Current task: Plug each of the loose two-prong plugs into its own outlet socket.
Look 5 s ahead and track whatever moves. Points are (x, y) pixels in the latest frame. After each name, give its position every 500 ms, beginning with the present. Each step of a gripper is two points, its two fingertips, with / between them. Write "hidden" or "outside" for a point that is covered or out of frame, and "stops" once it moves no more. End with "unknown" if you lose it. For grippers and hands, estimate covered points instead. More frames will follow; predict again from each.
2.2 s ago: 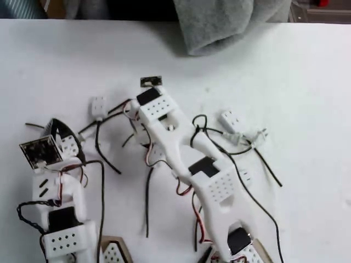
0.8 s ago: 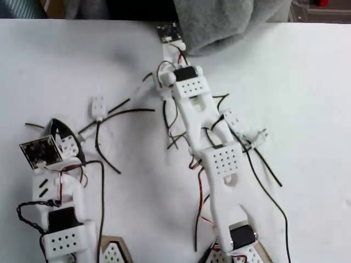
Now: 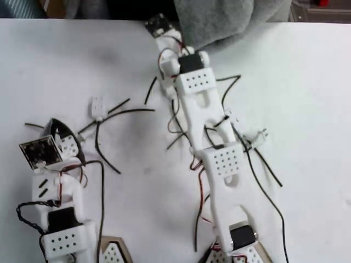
white socket with black cord: (231, 122) hidden hidden hidden hidden hidden (164, 147) (153, 155) (153, 153) (165, 147) (169, 146)
white plug with black cord: (258, 138) hidden hidden hidden hidden hidden (243, 168) (243, 168) (243, 168) (243, 168) hidden
right gripper: (167, 85)/(176, 80) (186, 99)/(196, 93) (206, 113)/(217, 106) (225, 127)/(237, 118) (203, 135)/(214, 125) (181, 143)/(191, 132) (156, 152)/(165, 141) (146, 159)/(157, 149) (147, 157)/(158, 147) (158, 149)/(172, 141) (178, 126)/(193, 118)

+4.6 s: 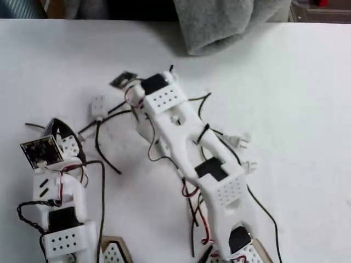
left gripper: (53, 118)/(56, 118) (53, 118)/(56, 118) (51, 119)/(57, 119) (48, 120)/(58, 119) (38, 109)/(46, 116) (44, 110)/(55, 121) (78, 119)/(82, 137) (74, 125)/(78, 142) (76, 127)/(80, 143) (78, 127)/(82, 140) (79, 127)/(83, 139)
right gripper: (161, 147)/(175, 140) (182, 121)/(198, 112) (205, 124)/(220, 121) (227, 127)/(243, 130) stops

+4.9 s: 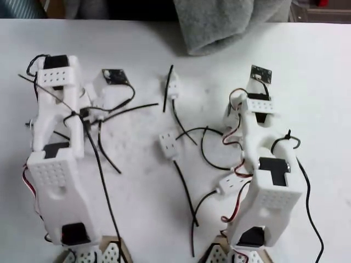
white socket with black cord: (99, 109) (99, 109) (99, 109) (99, 109) (99, 109) (99, 109) (100, 103) (103, 95) (105, 88) stops
white plug with black cord: (82, 134) (83, 132) (84, 130) (84, 129) (82, 130) (81, 130) (84, 145) (88, 163) (92, 182) (92, 190) (92, 196)
left gripper: (79, 127)/(83, 140) (81, 126)/(84, 138) (82, 125)/(86, 136) (81, 124)/(85, 135) (80, 125)/(84, 135) (79, 124)/(83, 135) (80, 138)/(84, 150) (81, 155)/(86, 169) (82, 172)/(87, 188) (82, 181)/(88, 197) (83, 188)/(89, 203)

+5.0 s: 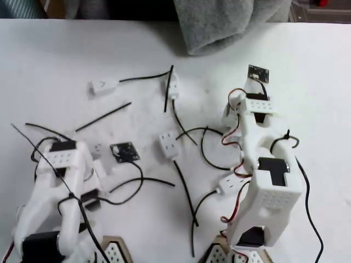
white plug with black cord: (92, 196) (91, 194) (90, 192) (88, 188) (89, 178) (106, 142) (123, 104) (105, 87) (82, 98) (68, 106) (87, 104)
left gripper: (83, 188)/(89, 203) (84, 188)/(90, 202) (84, 187)/(90, 199) (84, 184)/(89, 194) (86, 174)/(91, 183) (103, 140)/(108, 147) (118, 100)/(128, 103) (99, 82)/(112, 78) (75, 95)/(88, 88) (62, 105)/(72, 96) (88, 100)/(90, 93)

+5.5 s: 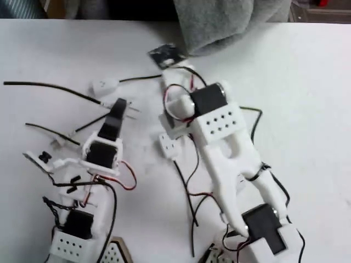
white plug with black cord: (117, 108) (129, 112) (131, 112) (136, 107) (142, 110) (137, 108) (137, 109) (137, 109) (136, 109) stops
left gripper: (119, 105)/(122, 99) (130, 109)/(134, 103) (131, 111)/(135, 106) (132, 110)/(135, 105) (139, 112)/(143, 108) (134, 111)/(138, 107) (134, 111)/(138, 107) (134, 112)/(138, 107) (133, 112)/(137, 107) (132, 112)/(137, 109) (130, 110)/(137, 109)
right gripper: (177, 138)/(192, 131) (167, 142)/(180, 131) (164, 130)/(176, 120) (166, 113)/(178, 104) (169, 110)/(181, 100) (183, 116)/(196, 107) (169, 120)/(181, 110) (165, 121)/(177, 110) (164, 118)/(176, 107) (199, 110)/(214, 105) (237, 125)/(251, 125)

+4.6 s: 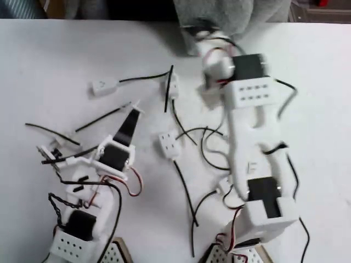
white socket with black cord: (169, 146) (169, 146) (169, 146) (169, 146) (169, 146) (169, 146) (169, 146) (168, 145) (168, 142) (173, 142) (180, 145)
white plug with black cord: (135, 109) (134, 108) (130, 103) (140, 111) (154, 122) (166, 132) (170, 134) (168, 133) (166, 133) (171, 135) (178, 139)
left gripper: (132, 112)/(137, 109) (129, 110)/(137, 109) (125, 105)/(134, 102) (136, 111)/(144, 111) (151, 120)/(157, 125) (163, 128)/(168, 137) (168, 129)/(172, 138) (166, 129)/(170, 138) (164, 128)/(168, 137) (169, 131)/(173, 140) (175, 134)/(180, 143)
right gripper: (208, 108)/(223, 104) (244, 129)/(257, 131) (252, 141)/(265, 145) (254, 144)/(266, 148) (255, 144)/(268, 149) stops

